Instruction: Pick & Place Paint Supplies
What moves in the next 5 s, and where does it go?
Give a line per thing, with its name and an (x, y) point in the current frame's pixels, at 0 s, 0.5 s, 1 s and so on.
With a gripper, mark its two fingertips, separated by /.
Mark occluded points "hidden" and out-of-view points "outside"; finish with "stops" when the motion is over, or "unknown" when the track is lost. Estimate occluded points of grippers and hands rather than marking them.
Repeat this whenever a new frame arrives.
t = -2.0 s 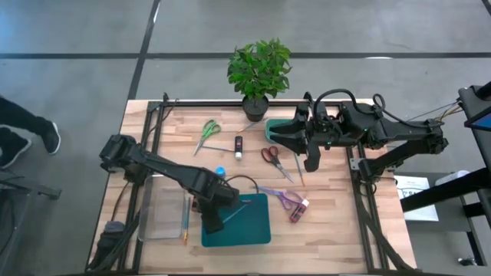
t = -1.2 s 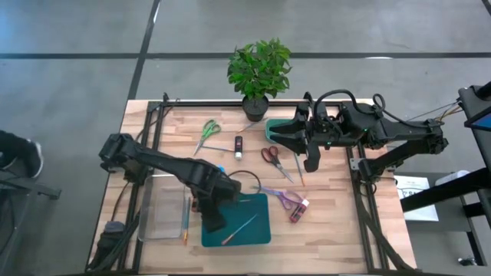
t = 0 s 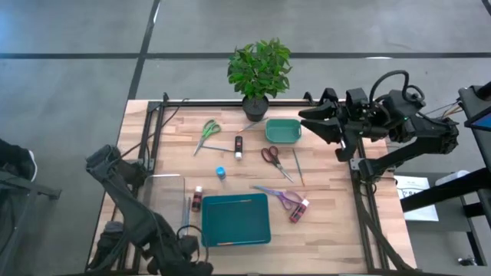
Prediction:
clear plastic tray: (163, 207) (163, 207) (163, 207) (163, 207) (163, 207) (163, 207) (163, 206) (163, 202) (163, 196) stops
robot's left gripper: outside outside outside outside (188, 273)/(193, 274) (188, 266)/(193, 268) (190, 258)/(195, 260) (190, 250)/(195, 251) (184, 240)/(189, 241) stops
robot's right gripper: (301, 122)/(299, 114) (298, 125)/(297, 118) (299, 126)/(297, 119) (299, 132)/(297, 124) (299, 132)/(297, 124) (299, 132)/(297, 124) (300, 127)/(298, 120) stops

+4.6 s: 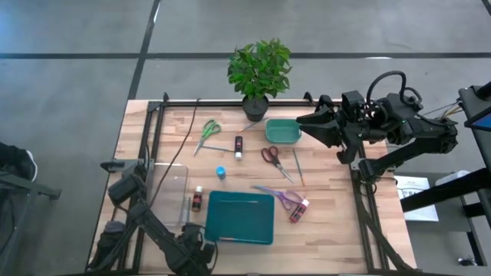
blue paintbrush: (187, 221) (187, 221) (188, 220) (188, 220) (189, 220) (190, 220) (190, 220) (192, 218) (194, 217) (206, 217) (219, 218)
robot's left gripper: (187, 242)/(192, 243) (185, 241)/(190, 242) (181, 241)/(186, 242) (183, 241)/(187, 242) (184, 240)/(189, 242) (188, 241)/(188, 241) (187, 241)/(187, 241) (188, 249)/(189, 249) (190, 244)/(190, 244) (194, 239)/(195, 240) (203, 238)/(203, 239)
robot's right gripper: (301, 126)/(298, 120) (300, 125)/(297, 119) (300, 126)/(297, 119) (300, 126)/(297, 120) (300, 126)/(297, 120) (300, 126)/(297, 120) (300, 126)/(297, 120) (300, 125)/(297, 119) (298, 127)/(296, 121) (302, 126)/(299, 120) (314, 124)/(310, 117)

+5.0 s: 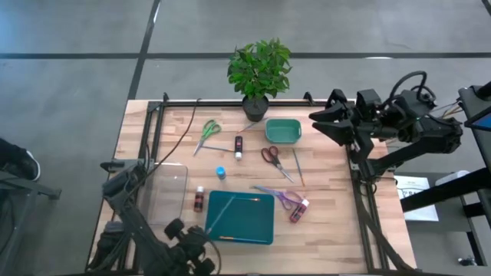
blue paintbrush: (219, 218) (228, 215) (238, 212) (238, 209) (238, 206) stops
clear plastic tray: (163, 195) (163, 195) (163, 195) (163, 195) (163, 195) (163, 195) (163, 195) (163, 196) (163, 199) (163, 202) (163, 205)
robot's left gripper: (203, 238)/(203, 239) (220, 222)/(220, 223) (218, 224)/(218, 224) (216, 222)/(217, 226) (193, 204)/(197, 209) (161, 207)/(161, 208) (160, 216)/(160, 216) (155, 221)/(155, 221) (153, 231)/(153, 231) (155, 235)/(155, 235) (158, 235)/(158, 235)
robot's right gripper: (314, 124)/(310, 117) (319, 128)/(316, 119) (331, 127)/(326, 118) (330, 127)/(326, 118) (330, 128)/(326, 119) (328, 128)/(324, 119) (324, 133)/(320, 124) (317, 138)/(314, 129) (336, 131)/(332, 121) (339, 129)/(336, 120) (335, 132)/(332, 123)

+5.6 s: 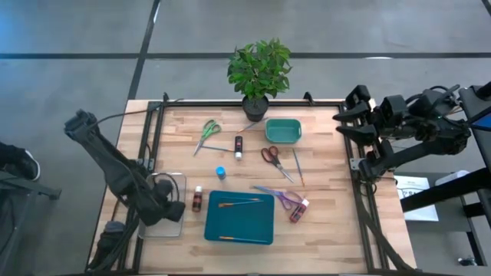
robot's left gripper: (175, 216)/(175, 216) (213, 178)/(214, 178) (237, 122)/(237, 124) (217, 142)/(217, 144) (226, 133)/(227, 135) (224, 138)/(224, 139) (230, 132)/(232, 136) (233, 129)/(235, 134) stops
robot's right gripper: (337, 128)/(334, 118) (340, 124)/(337, 114) (349, 119)/(346, 110) (343, 101)/(342, 93) (346, 92)/(344, 85) (348, 87)/(346, 81) (347, 89)/(344, 82) (347, 91)/(345, 84) (351, 90)/(349, 83) (352, 90)/(350, 83) (356, 89)/(354, 82)

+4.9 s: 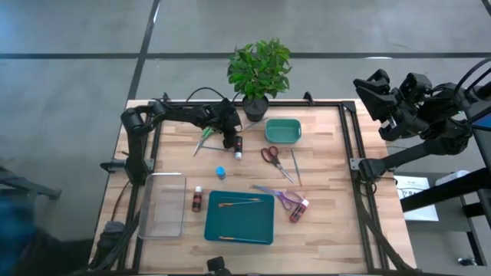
thin blue paintbrush: (252, 125) (252, 125) (250, 125) (245, 126) (234, 128) (219, 134) (212, 150) (217, 159) stops
robot's left gripper: (235, 131)/(236, 133) (235, 132)/(235, 132) (235, 130)/(235, 130) (234, 127)/(234, 127) (235, 128)/(235, 128) (233, 127)/(233, 127) (230, 130)/(230, 130) (223, 136)/(223, 137) (213, 153)/(214, 158) (206, 167)/(206, 172) (203, 165)/(204, 170)
robot's right gripper: (356, 89)/(353, 82) (356, 89)/(353, 83) (357, 90)/(354, 83) (362, 93)/(358, 86) (366, 95)/(362, 87) (368, 95)/(365, 87) (369, 95)/(365, 87) (369, 95)/(365, 87) (367, 97)/(363, 89) stops

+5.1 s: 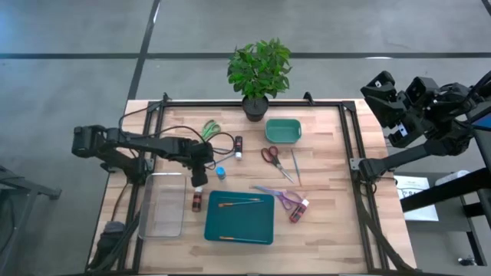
black paint bottle: (239, 147) (239, 147) (239, 147) (240, 147) (240, 147) (239, 147) (242, 146) (239, 147) (242, 146) (244, 146) (249, 145)
robot's left gripper: (204, 165)/(205, 170) (205, 163)/(206, 168) (206, 165)/(207, 170) (207, 168)/(208, 169) (209, 165)/(209, 165) (210, 162)/(210, 162) (205, 163)/(206, 167) (201, 166)/(203, 170) (202, 167)/(202, 167) (207, 165)/(207, 165) (212, 161)/(212, 161)

